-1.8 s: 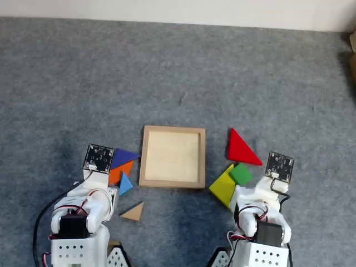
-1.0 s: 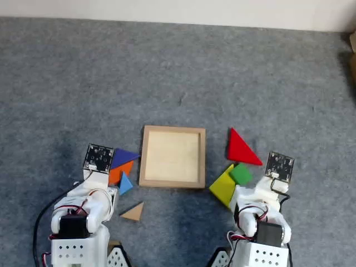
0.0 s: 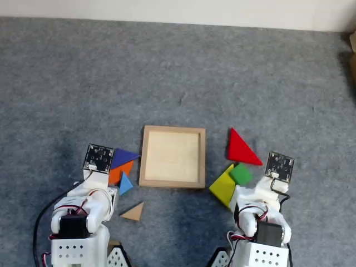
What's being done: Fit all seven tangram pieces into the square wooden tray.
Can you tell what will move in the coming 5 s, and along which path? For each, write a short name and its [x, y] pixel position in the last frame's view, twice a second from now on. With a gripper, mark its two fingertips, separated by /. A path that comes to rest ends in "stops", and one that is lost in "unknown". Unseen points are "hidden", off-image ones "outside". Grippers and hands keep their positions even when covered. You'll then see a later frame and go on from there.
red large triangle: [241, 150] [241, 150] [241, 150] [241, 150] [241, 150] hidden [241, 150] [242, 149] [242, 149] [237, 146] [217, 143]
right gripper: [261, 192]/[267, 194] [273, 191]/[278, 194] [275, 171]/[281, 171] [255, 155]/[265, 154] [239, 148]/[254, 143] [232, 152]/[251, 143] [231, 153]/[250, 143] [232, 152]/[249, 143] [232, 152]/[249, 143] [226, 148]/[243, 140] [207, 144]/[224, 138]

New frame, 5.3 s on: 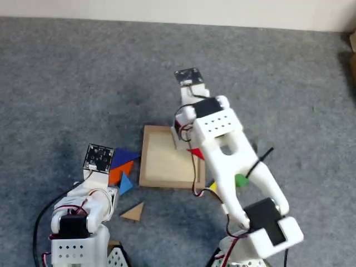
red large triangle: [201, 146] [190, 156] stops
yellow large triangle: [226, 189] [226, 189] [226, 189] [226, 189] [226, 189] [226, 189] [226, 189] [226, 189] [226, 189] [228, 187] [232, 184]
right gripper: [191, 146]/[208, 142] [179, 152]/[196, 152] [179, 151]/[196, 151] [179, 150]/[197, 150] [179, 150]/[200, 147] [189, 144]/[210, 141] [199, 139]/[219, 135] [215, 161]/[235, 157] [216, 179]/[237, 174] [217, 182]/[239, 177] [219, 180]/[242, 176]

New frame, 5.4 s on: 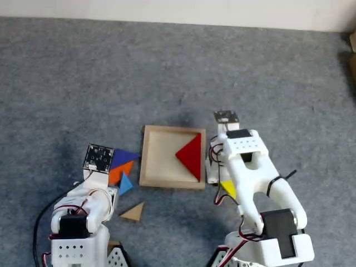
yellow large triangle: [234, 181] [231, 178] [229, 176] [230, 178] [232, 177] [233, 176] hidden hidden [179, 140] [177, 139] [175, 140]
right gripper: [221, 179]/[244, 176] [219, 174]/[241, 173] [217, 173]/[239, 173] [218, 174]/[239, 174] [220, 174]/[239, 173] [216, 171]/[232, 167] [202, 166]/[212, 155] [188, 157]/[193, 141] [180, 151]/[181, 134] [176, 149]/[174, 132] [174, 148]/[172, 130]

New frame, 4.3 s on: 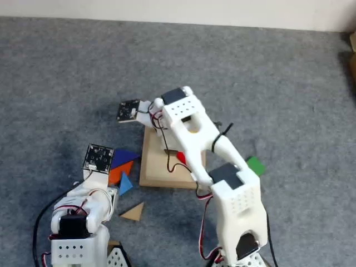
green square: [254, 167] [254, 167] [254, 167] [254, 167] [254, 167] [254, 167] [253, 168] [251, 169] [249, 171] [237, 170] [208, 167]
right gripper: [176, 149]/[175, 132] [175, 149]/[173, 132] [172, 147]/[170, 127] [171, 144]/[179, 128] [175, 139]/[188, 126] [198, 138]/[213, 127] [227, 146]/[244, 136] [232, 157]/[249, 147] [237, 169]/[254, 158] [229, 174]/[245, 164] [200, 171]/[215, 160]

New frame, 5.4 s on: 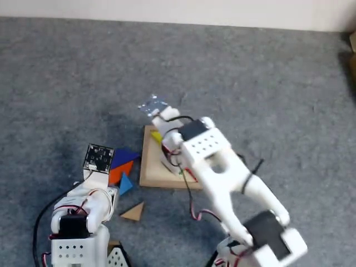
green square: [185, 164] [171, 164] [168, 165] stops
left gripper: [100, 188]/[95, 187] [100, 188]/[95, 187] [100, 188]/[95, 187] [100, 188]/[95, 187] [100, 188]/[95, 187] [91, 187]/[85, 186] [90, 184]/[84, 183] [99, 181]/[91, 178] [108, 177]/[99, 173] [118, 180]/[104, 174] [122, 181]/[108, 173]
right gripper: [177, 169]/[192, 157] [163, 169]/[178, 157] [160, 170]/[177, 157] [172, 167]/[190, 155] [210, 174]/[226, 166] [240, 185]/[252, 182] [246, 188]/[255, 187] stops

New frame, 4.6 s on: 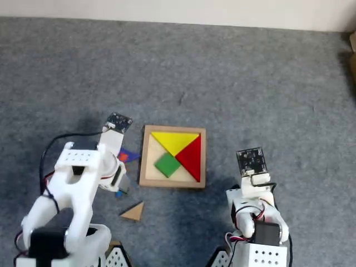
orange parallelogram: [118, 174] [118, 175] [122, 170] [125, 165] [124, 164] [124, 158] [139, 153] [148, 151] [154, 151] stops
light blue small triangle: [122, 185] hidden hidden [132, 169] [132, 169] [132, 169] [132, 169] [132, 169] [132, 169] hidden hidden
left gripper: [120, 180]/[105, 174] [122, 181]/[108, 172] [126, 173]/[112, 166] [128, 168]/[116, 160] [128, 167]/[117, 160] [129, 161]/[118, 155] [144, 155]/[133, 150] [153, 153]/[142, 148] [159, 153]/[148, 148] [163, 156]/[150, 149] [157, 148]/[144, 143]

